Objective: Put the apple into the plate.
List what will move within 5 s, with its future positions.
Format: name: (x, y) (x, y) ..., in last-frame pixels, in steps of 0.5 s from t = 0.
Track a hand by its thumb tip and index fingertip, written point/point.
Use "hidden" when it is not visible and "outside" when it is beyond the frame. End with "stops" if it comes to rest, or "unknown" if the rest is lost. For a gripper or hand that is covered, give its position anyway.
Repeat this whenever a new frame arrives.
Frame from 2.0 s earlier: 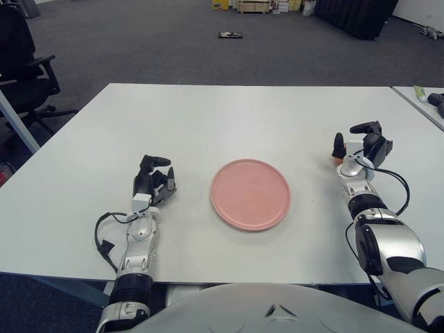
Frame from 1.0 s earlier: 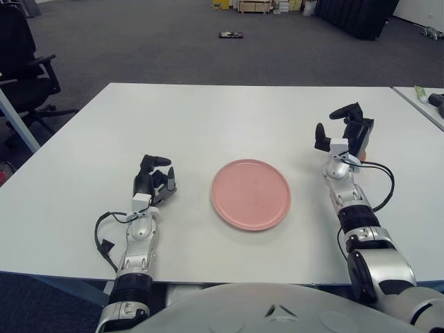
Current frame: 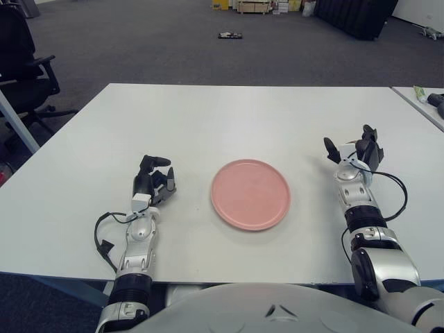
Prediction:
red apple: hidden (355, 149) (353, 147) (352, 148) (352, 150) (354, 152) (351, 152) (348, 153) (347, 152) (346, 151) (344, 150)
right robot hand: (325, 138)/(365, 126) (323, 153)/(374, 141) (320, 159)/(374, 146) (326, 157)/(376, 147) (333, 153)/(376, 147) (338, 152)/(372, 148) (335, 148)/(364, 145) (332, 147)/(357, 143) (332, 149)/(355, 142) (331, 149)/(353, 140) (330, 149)/(351, 138)

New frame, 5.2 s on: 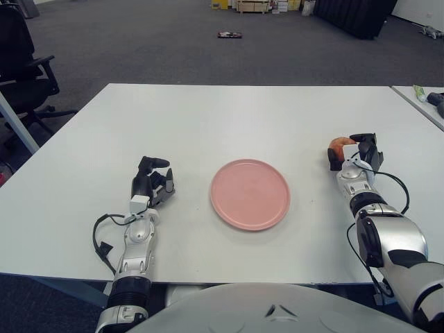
red apple: (343, 150) (341, 134) (325, 123) (293, 127) (271, 144) (253, 161) (243, 180) stops
right robot hand: (330, 149)/(350, 137) (326, 137)/(348, 120) (312, 130)/(331, 107) (284, 139)/(294, 109) (266, 157)/(268, 125) (252, 173)/(249, 145) (247, 187)/(241, 168) (246, 189)/(241, 172) (243, 191)/(238, 166) (255, 193)/(246, 146) (273, 182)/(271, 134)

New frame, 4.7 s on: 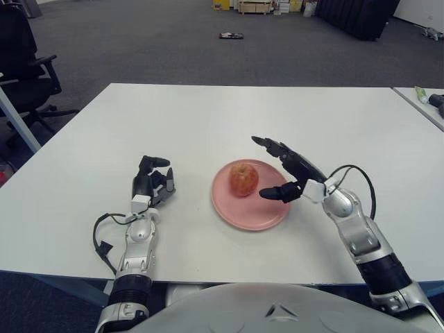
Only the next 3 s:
right robot hand: (260, 193)/(253, 138) (282, 174)/(283, 131) (300, 161)/(307, 130) (306, 169)/(308, 150) (308, 172)/(309, 159) (309, 175)/(310, 167) (310, 178)/(311, 174)

